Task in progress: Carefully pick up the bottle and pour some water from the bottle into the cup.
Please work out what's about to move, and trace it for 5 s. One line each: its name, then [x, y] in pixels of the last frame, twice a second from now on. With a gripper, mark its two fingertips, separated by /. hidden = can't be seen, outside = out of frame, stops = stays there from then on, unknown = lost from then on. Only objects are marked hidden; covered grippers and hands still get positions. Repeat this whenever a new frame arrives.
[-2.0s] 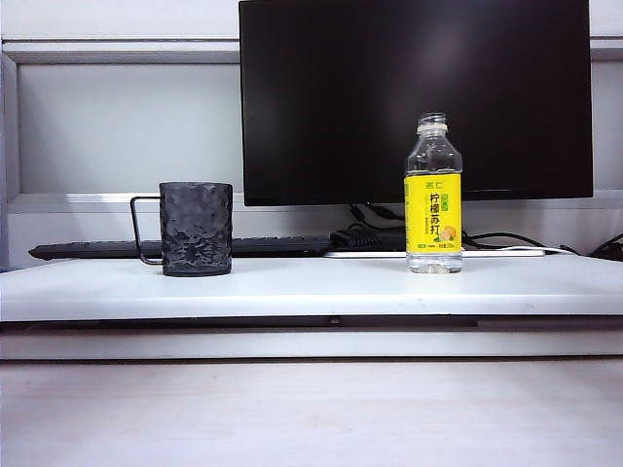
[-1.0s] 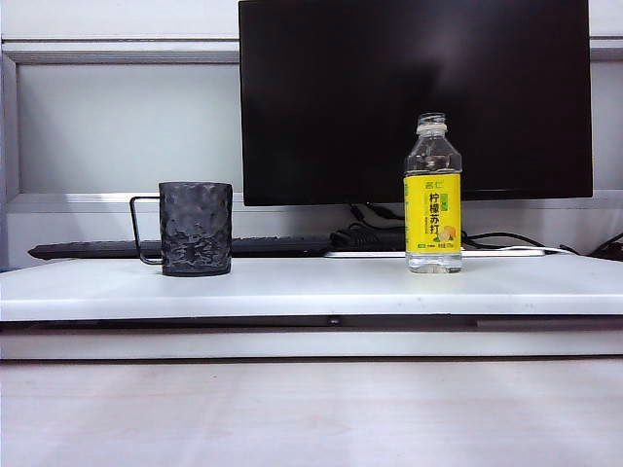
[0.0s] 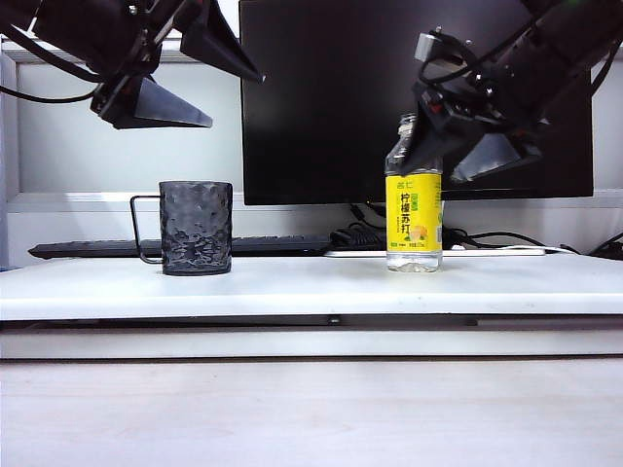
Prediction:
clear bottle with yellow label: [414, 196] [414, 196] [414, 196] [415, 191] [418, 176] [388, 93] [338, 68] [304, 109] [281, 119] [265, 145] [259, 158]
robot's left gripper: [214, 125]/[266, 79] [209, 128]/[262, 88] [188, 145]/[247, 116] [184, 158]/[243, 132] [179, 141]/[238, 115] [155, 98]/[216, 73] [104, 54]/[170, 37] [100, 69]/[166, 53] [106, 105]/[171, 85] [111, 104]/[175, 83] [121, 108]/[183, 80]
robot's right gripper: [401, 171]/[457, 179] [401, 196]/[454, 195] [390, 206]/[440, 201] [401, 217]/[430, 213] [412, 195]/[431, 193] [387, 110]/[410, 100] [334, 86]/[359, 76] [302, 130]/[322, 114] [281, 137]/[297, 117] [255, 166]/[266, 142] [263, 174]/[274, 151]

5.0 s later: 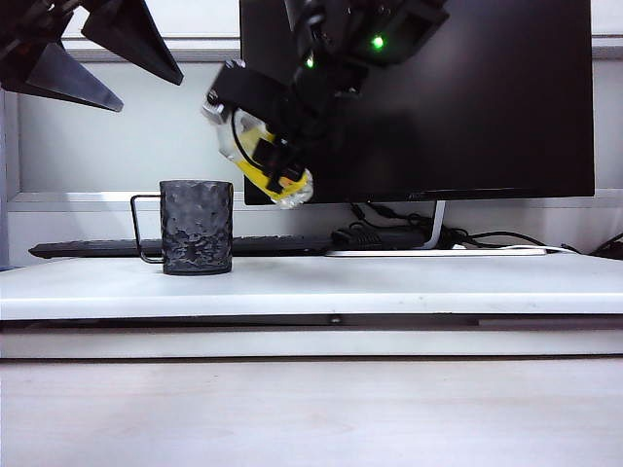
robot's left gripper: [122, 108]/[183, 80] [122, 108]/[183, 80] [113, 78]/[178, 58] [112, 84]/[177, 64] [112, 83]/[177, 64] [106, 72]/[173, 56] [76, 68]/[149, 64] stops
robot's right gripper: [266, 175]/[276, 152] [274, 184]/[281, 159] [261, 183]/[264, 157] [277, 188]/[275, 162] [283, 171]/[280, 144] [277, 171]/[273, 143] [274, 177]/[270, 150] [278, 177]/[272, 150] [279, 160]/[273, 133] [281, 159]/[274, 132] [278, 167]/[269, 140]

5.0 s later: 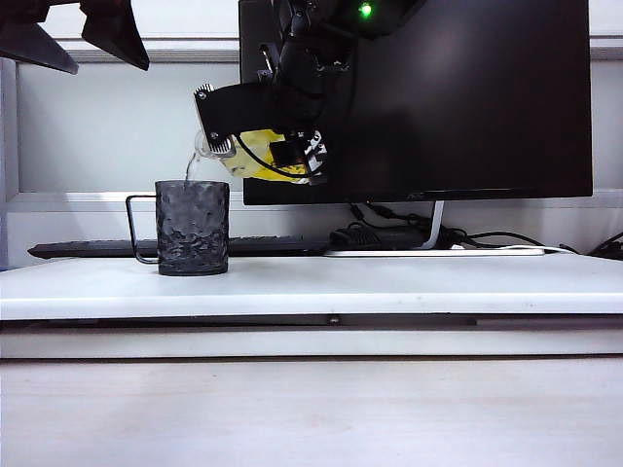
clear bottle with yellow label: [261, 154] [261, 152] [262, 148] [261, 146] [261, 146] [261, 146] [261, 146] [261, 145] [261, 143] [277, 127] [334, 59]
robot's left gripper: [76, 68]/[150, 65] [75, 75]/[148, 72] [75, 75]/[149, 72] [76, 75]/[149, 72] [76, 75]/[149, 72] [77, 75]/[150, 72] [77, 75]/[150, 72] [77, 75]/[150, 72] [77, 76]/[150, 72] [82, 76]/[154, 71] [74, 11]/outside
robot's right gripper: [277, 167]/[269, 140] [277, 161]/[269, 137] [280, 159]/[272, 135] [279, 155]/[271, 131] [279, 155]/[271, 131] [279, 155]/[271, 131] [279, 155]/[271, 131] [279, 155]/[271, 131] [278, 155]/[272, 131] [285, 152]/[293, 131] [313, 40]/[335, 28]

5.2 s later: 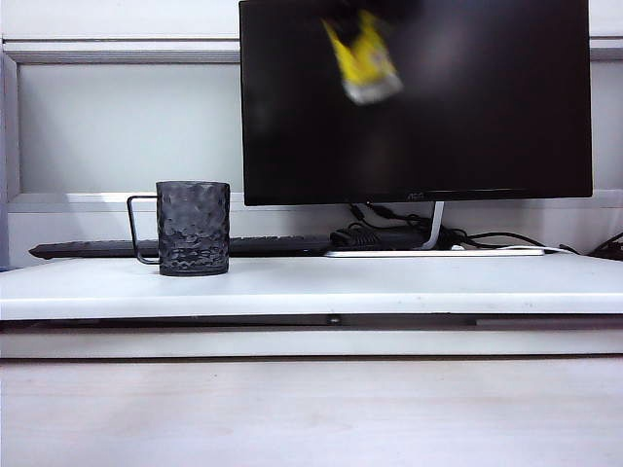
clear bottle with yellow label: [355, 34] [420, 119] [440, 194] [444, 197] [445, 197] [447, 197] [452, 196] stops
robot's right gripper: [349, 46]/[372, 36] [420, 139]/[441, 133] [438, 218]/[462, 214] [435, 217]/[459, 215] [436, 224]/[469, 221] [416, 230]/[495, 225] [440, 182]/[522, 171] [473, 27]/[563, 26] outside [593, 10]/outside [601, 116]/outside

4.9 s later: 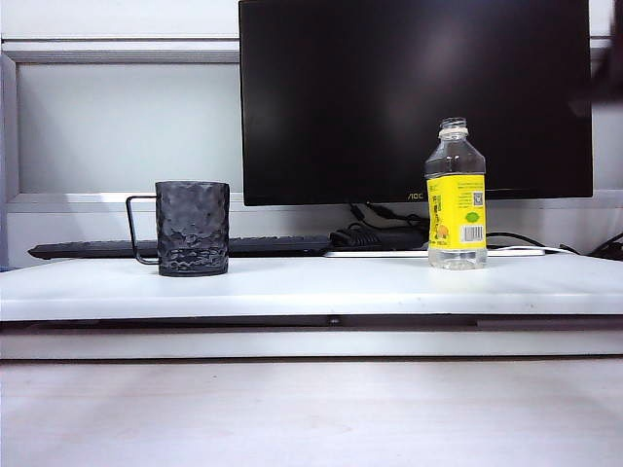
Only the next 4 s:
robot's right gripper: [586, 90]/outside outside outside outside outside outside outside outside outside

